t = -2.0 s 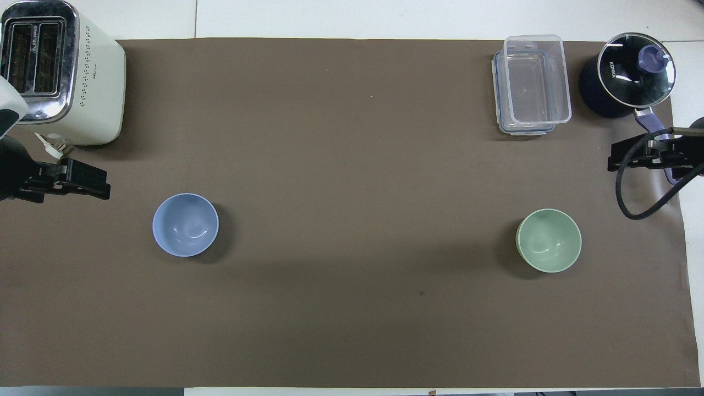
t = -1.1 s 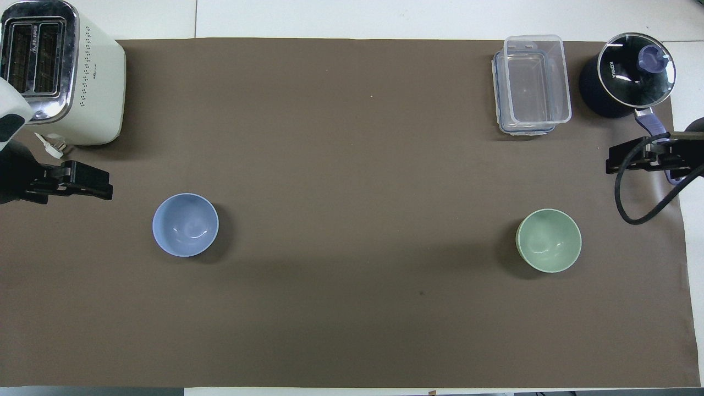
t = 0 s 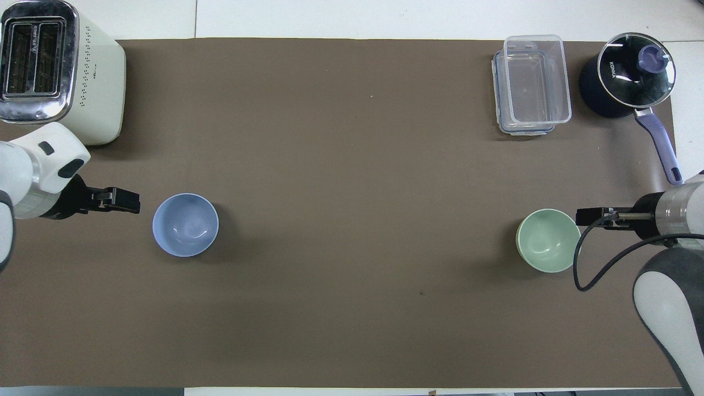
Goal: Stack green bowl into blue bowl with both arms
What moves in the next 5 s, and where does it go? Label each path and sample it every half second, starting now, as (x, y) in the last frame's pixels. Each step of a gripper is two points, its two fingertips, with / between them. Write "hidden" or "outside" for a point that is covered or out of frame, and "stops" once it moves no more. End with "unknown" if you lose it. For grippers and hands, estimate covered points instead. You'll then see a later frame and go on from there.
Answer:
blue bowl: (186, 224) (186, 224) (187, 225) (195, 225) (272, 205) (359, 236) stops
green bowl: (549, 240) (549, 240) (549, 240) (549, 241) (548, 251) (550, 247) (562, 217) (519, 211) (403, 203) (369, 212) (365, 223)
robot's left gripper: (138, 206)/(93, 208) (166, 212)/(131, 210) (178, 225)/(148, 222) (162, 219)/(161, 219) (253, 204)/(251, 204) (327, 237)/(325, 237) (331, 237)/(324, 238) (291, 207)/(246, 214) (128, 188)/(76, 195) (108, 194)/(49, 199) (100, 194)/(43, 197)
robot's right gripper: (629, 224)/(579, 221) (616, 239)/(571, 239) (607, 244)/(567, 246) (594, 247)/(561, 249) (577, 248)/(575, 248) (590, 240)/(588, 240) (600, 213)/(598, 214) (523, 208)/(521, 208) (430, 203)/(428, 203) (403, 221)/(402, 220) (395, 232)/(394, 232)

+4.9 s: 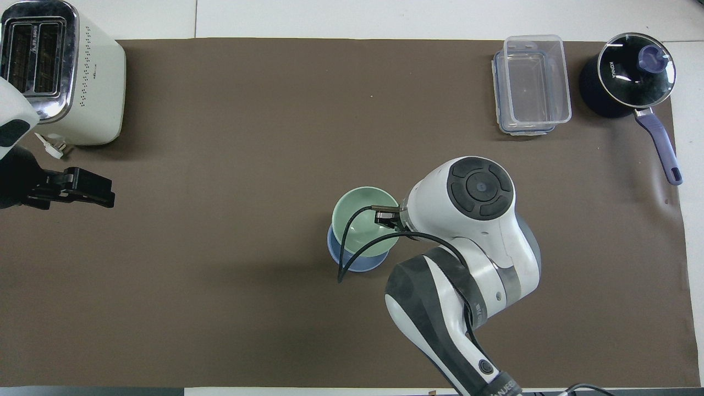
green bowl: (366, 221) (362, 229) (363, 231) (363, 231) (357, 238) stops
robot's left gripper: (102, 198)/(44, 200) (91, 196)/(33, 199) (90, 200)/(32, 203) (91, 201)/(32, 204) (90, 197)/(32, 200) (89, 196)/(30, 199) (86, 195)/(27, 199) (85, 190)/(27, 194) stops
robot's right gripper: (398, 230)/(396, 229) (396, 234)/(394, 234) (397, 234)/(395, 234) (395, 236)/(393, 236) (391, 239)/(389, 239) (392, 240)/(391, 240) (406, 234)/(380, 234) (524, 201)/(477, 196) (626, 168)/(568, 163) (668, 167)/(606, 159) (682, 171)/(620, 163)

